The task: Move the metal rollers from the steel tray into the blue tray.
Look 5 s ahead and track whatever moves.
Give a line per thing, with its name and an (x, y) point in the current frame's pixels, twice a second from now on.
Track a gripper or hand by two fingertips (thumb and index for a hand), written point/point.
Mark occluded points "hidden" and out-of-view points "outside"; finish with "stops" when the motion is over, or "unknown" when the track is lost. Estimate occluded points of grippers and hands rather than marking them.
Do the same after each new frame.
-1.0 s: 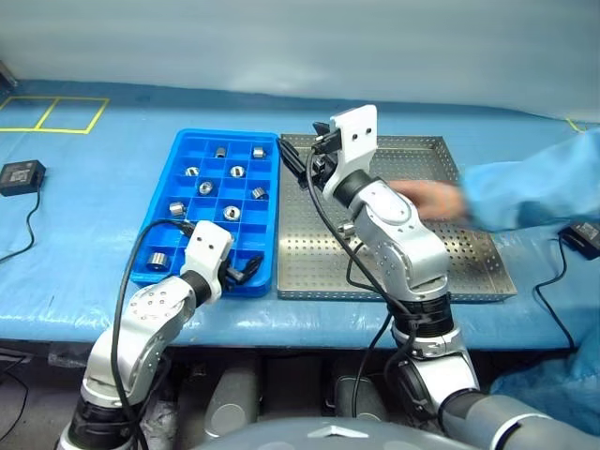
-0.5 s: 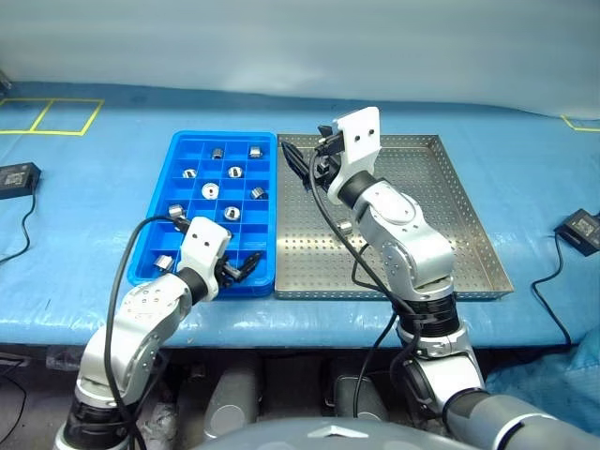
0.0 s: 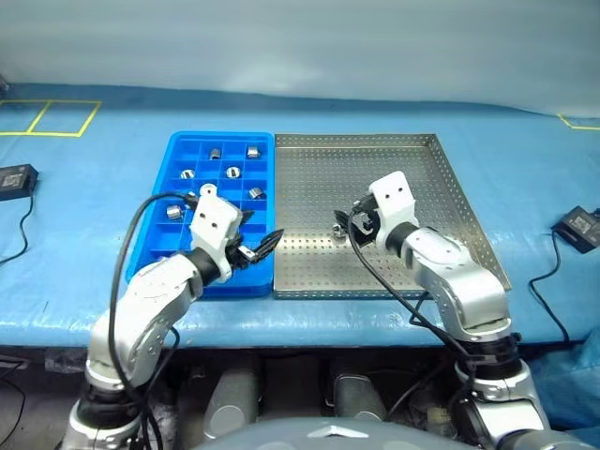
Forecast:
metal roller: (340, 230) (333, 226) (328, 224) (320, 217) (305, 194) (288, 172) (273, 170) (259, 217) (262, 233) (289, 234) (314, 236)
metal roller: hidden hidden hidden hidden hidden hidden (359, 222) (339, 219) (304, 217) (241, 215) (193, 228)
left gripper: (253, 212)/(283, 230) (277, 212)/(305, 231) (292, 214)/(319, 231) (302, 210)/(325, 221) (297, 205)/(321, 216) (295, 197)/(321, 206) (329, 207)/(355, 222) (326, 210)/(347, 221) (298, 211)/(319, 218) (233, 209)/(258, 216) (185, 224)/(210, 229)
right gripper: (362, 201)/(335, 211) (362, 208)/(333, 223) (357, 219)/(328, 240) (347, 226)/(319, 250) (342, 225)/(314, 250) (351, 226)/(323, 249) (370, 238)/(343, 257) (372, 245)/(344, 259) (362, 242)/(334, 258) (332, 227)/(308, 252) (314, 222)/(292, 254)
human hand: outside outside outside (592, 281)/(578, 265) (564, 264)/(550, 252) (417, 187)/(400, 187) (292, 165)/(278, 162) (361, 158)/(343, 155) (488, 195)/(465, 191) (543, 252)/(527, 246) (590, 302)/(576, 294)

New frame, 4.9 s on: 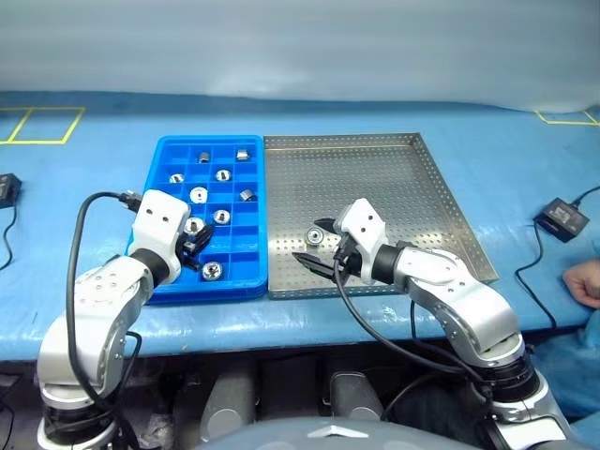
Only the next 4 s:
metal roller: (314, 236) (313, 235) (314, 231) (318, 232) (316, 233) (322, 228) (253, 213) (255, 232) (255, 236)
metal roller: (194, 226) (189, 238) hidden hidden hidden hidden (195, 244) (200, 242) (204, 239)
left gripper: (186, 221)/(212, 227) (180, 234)/(203, 237) (178, 220)/(216, 220) (226, 220)/(252, 234) (240, 231)/(264, 246) (238, 236)/(262, 251) (221, 247)/(246, 262) (217, 241)/(242, 255) (210, 228)/(236, 240)
right gripper: (314, 221)/(292, 253) (314, 226)/(293, 258) (318, 226)/(296, 257) (322, 217)/(297, 230) (322, 223)/(307, 236) (329, 219)/(317, 233) (263, 208)/(247, 222) (271, 201)/(249, 228) (300, 192)/(275, 221)
human hand: (589, 300)/(575, 292) (593, 307)/(579, 298) (592, 306)/(578, 297) (595, 309)/(581, 300) (596, 307)/(583, 297) (595, 306)/(581, 297) (597, 316)/(585, 307) outside outside

